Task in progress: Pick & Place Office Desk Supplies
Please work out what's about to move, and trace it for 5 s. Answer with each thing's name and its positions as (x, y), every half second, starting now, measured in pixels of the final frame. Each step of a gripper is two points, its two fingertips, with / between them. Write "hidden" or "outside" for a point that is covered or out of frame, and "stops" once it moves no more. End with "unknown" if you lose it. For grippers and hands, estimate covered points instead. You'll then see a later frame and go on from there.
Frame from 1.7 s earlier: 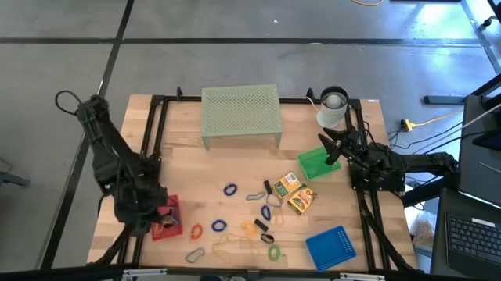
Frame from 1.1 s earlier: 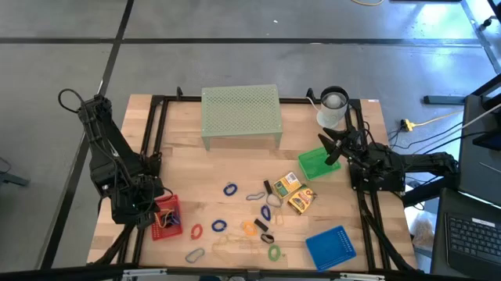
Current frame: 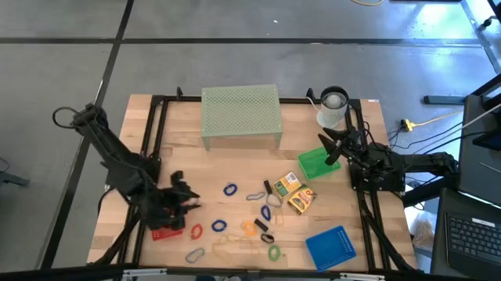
gray hair tie: (255, 196) (255, 196) (255, 196) (255, 196) (256, 193) (258, 190) (260, 181) (263, 173) (246, 191) (230, 210) (200, 222)
robot's left gripper: (201, 197)/(202, 206) (230, 192)/(231, 200) (249, 198)/(248, 205) (250, 196)/(250, 203) (249, 199)/(249, 199) (254, 193)/(254, 193) (257, 175)/(257, 175) (260, 178)/(260, 178) (259, 186)/(259, 186) (240, 214)/(240, 214) (187, 224)/(187, 224)

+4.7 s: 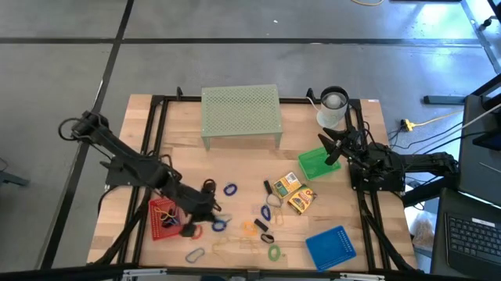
gray hair tie: (223, 218) (192, 221) (173, 219) (171, 219) hidden hidden hidden hidden (169, 216) stops
robot's left gripper: (216, 223)/(216, 223) (170, 217)/(170, 217) (162, 212)/(163, 213) (173, 204)/(174, 208) (209, 208)/(208, 216) (210, 223)/(210, 231) (206, 248)/(206, 256) (199, 252)/(197, 261) (200, 249)/(197, 257) (206, 249)/(203, 258) (212, 239)/(209, 247)

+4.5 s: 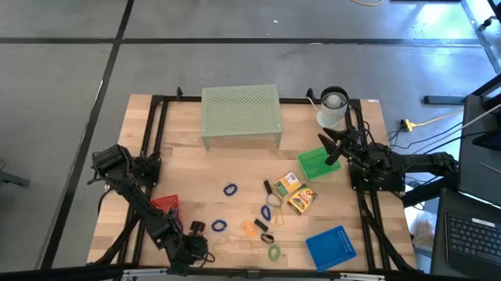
gray hair tie: hidden hidden hidden hidden hidden (231, 201) (224, 213) hidden hidden hidden (164, 220)
robot's left gripper: (206, 249)/(203, 258) (212, 239)/(209, 247) (212, 242)/(211, 246) (214, 241)/(214, 242) (231, 220)/(231, 220) (234, 205)/(234, 205) (218, 214)/(218, 215) (172, 212)/(172, 212) (160, 211)/(163, 213) (179, 200)/(184, 204) (215, 189)/(218, 195)

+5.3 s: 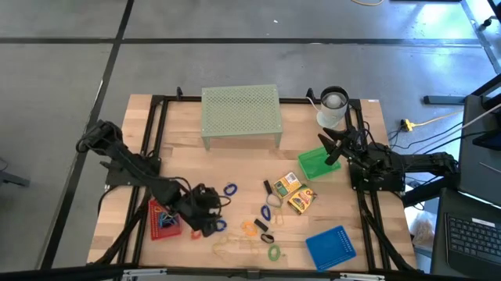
thin tan rubber band: (240, 242) (240, 242) (240, 242) (240, 242) (240, 242) (241, 236) (246, 221) (251, 207) (248, 200) (247, 208) (229, 213)
robot's left gripper: (219, 209)/(221, 218) (229, 230)/(227, 241) (234, 232)/(231, 243) (234, 229)/(231, 240) (231, 231)/(231, 232) (240, 221)/(240, 221) (244, 215)/(244, 215) (250, 198)/(250, 198) (248, 189)/(248, 189) (248, 200)/(248, 200) (237, 203)/(237, 203)

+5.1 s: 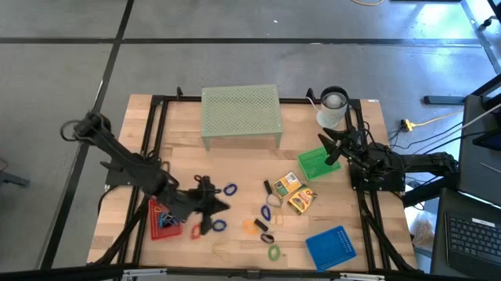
thin tan rubber band: (225, 215) hidden (164, 222) (167, 220) hidden hidden hidden (165, 221) stops
yellow rubber band: (221, 249) (221, 249) (221, 249) (221, 249) (221, 249) (221, 249) (221, 249) (221, 249) (222, 249) (234, 234) (249, 216)
robot's left gripper: (229, 209)/(229, 209) (176, 224)/(176, 224) (148, 226)/(148, 226) (160, 208)/(161, 210) (177, 209)/(180, 214) (216, 228)/(215, 238) (223, 234)/(221, 244) (224, 232)/(222, 238) (226, 232)/(226, 232) (247, 227)/(247, 227) (259, 201)/(259, 201)

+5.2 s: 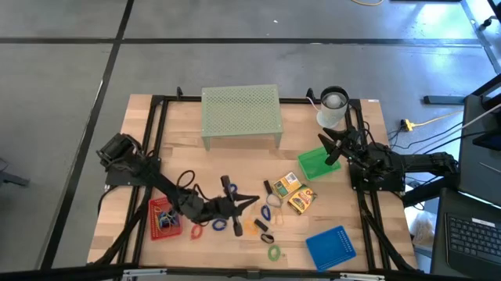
yellow rubber band: (255, 208) (250, 225) (238, 236) (218, 229) hidden (164, 227) (165, 224) (166, 223) hidden hidden hidden
robot's left gripper: (259, 198)/(259, 198) (257, 221)/(257, 221) (248, 232)/(248, 232) (211, 222)/(211, 222) (168, 229)/(168, 229) (160, 209)/(160, 209) (160, 195)/(160, 195) (164, 204)/(165, 207) (187, 197)/(189, 205) (204, 189)/(206, 198) (217, 190)/(220, 199)

